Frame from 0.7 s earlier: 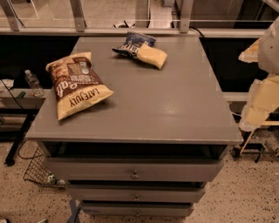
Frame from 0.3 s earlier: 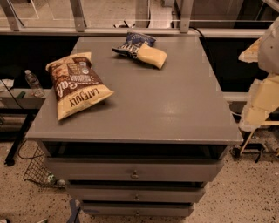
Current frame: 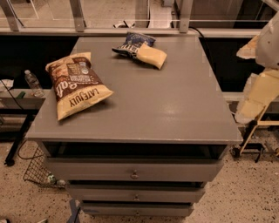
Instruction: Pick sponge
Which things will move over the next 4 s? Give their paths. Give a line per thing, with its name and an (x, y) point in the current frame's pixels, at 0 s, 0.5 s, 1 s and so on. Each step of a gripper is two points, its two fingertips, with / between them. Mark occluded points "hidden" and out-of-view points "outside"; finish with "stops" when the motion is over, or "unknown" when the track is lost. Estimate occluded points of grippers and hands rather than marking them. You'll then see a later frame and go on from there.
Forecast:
yellow sponge: (152, 55) (152, 55) (152, 55) (152, 55) (152, 55) (151, 56) (149, 57) (148, 55) (154, 45)
robot gripper: (240, 120)/(238, 54) (208, 87)/(215, 38) (179, 69)/(195, 33) (163, 67)/(182, 38) (154, 66)/(172, 41) (147, 67)/(163, 44) (142, 69)/(155, 47) (145, 63)/(152, 51) (153, 52)/(159, 42)

